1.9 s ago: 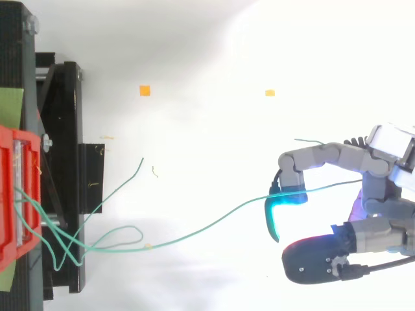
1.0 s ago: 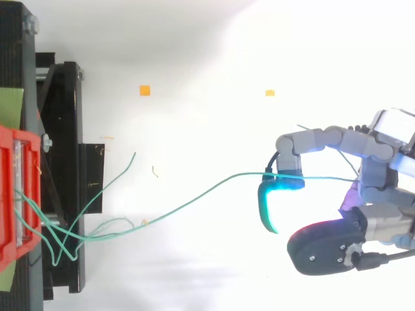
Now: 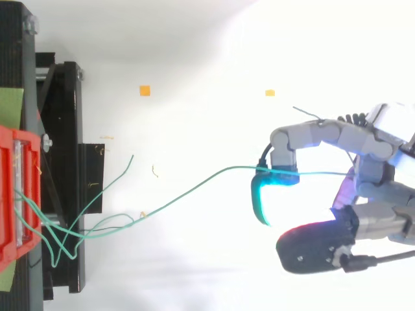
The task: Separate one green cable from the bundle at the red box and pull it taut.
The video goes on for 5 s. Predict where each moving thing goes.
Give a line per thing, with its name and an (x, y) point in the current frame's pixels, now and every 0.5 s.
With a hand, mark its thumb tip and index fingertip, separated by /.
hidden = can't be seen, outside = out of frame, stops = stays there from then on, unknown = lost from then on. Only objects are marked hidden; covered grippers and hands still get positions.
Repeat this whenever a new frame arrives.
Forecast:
green cable: (198, 186) (201, 172) (200, 165) (199, 164) (204, 155) (211, 144) (210, 146) (208, 150) (206, 154) (204, 153) (199, 136)
robot hand: (278, 244)/(268, 225) (270, 219)/(268, 187) (264, 213)/(268, 168) (263, 208)/(268, 163) (272, 195)/(279, 141) (284, 184)/(292, 115) (279, 193)/(287, 121) (275, 196)/(283, 135) (271, 200)/(280, 149) (269, 192)/(279, 152) (275, 139)/(284, 111)

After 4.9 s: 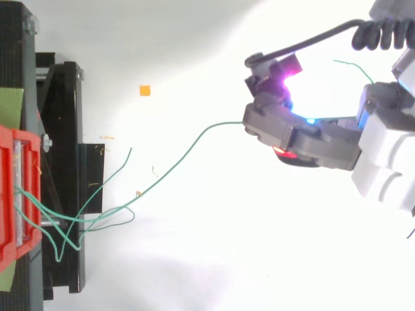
green cable: (199, 137) (198, 134) (196, 133) (198, 141) (201, 152) (201, 165) (197, 183) (192, 201) (192, 203) (192, 208) (193, 195)
robot hand: (274, 149)/(283, 118) (280, 101)/(289, 83) (274, 125)/(284, 87) (275, 149)/(278, 96) (278, 171)/(273, 105) (281, 192)/(271, 125) (283, 210)/(274, 161) (286, 229)/(276, 197) (285, 233)/(274, 202) (285, 243)/(274, 211) (286, 243)/(275, 211)

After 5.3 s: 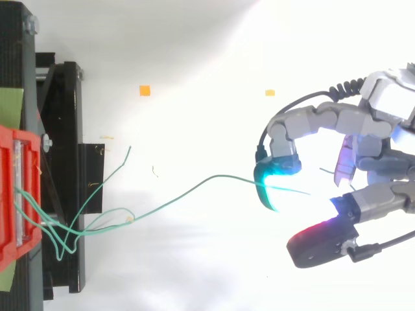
green cable: (193, 188) (194, 181) (195, 175) (195, 174) (195, 173) (194, 161) (193, 153) stops
robot hand: (287, 244)/(276, 211) (289, 242)/(276, 211) (290, 241)/(276, 211) (295, 240)/(275, 211) (292, 241)/(274, 211) (287, 238)/(274, 210) (285, 239)/(273, 209) stops

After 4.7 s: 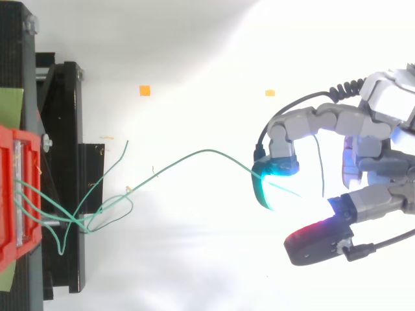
green cable: (195, 154) (195, 153) (204, 161) (216, 170) (228, 179) (241, 186) (241, 187) (238, 184) stops
robot hand: (285, 242)/(272, 211) (285, 241)/(272, 209) (301, 239)/(289, 208) (322, 237)/(310, 206) (342, 235)/(331, 205) (364, 230)/(350, 202) (365, 238)/(348, 208) (362, 242)/(344, 211) stops

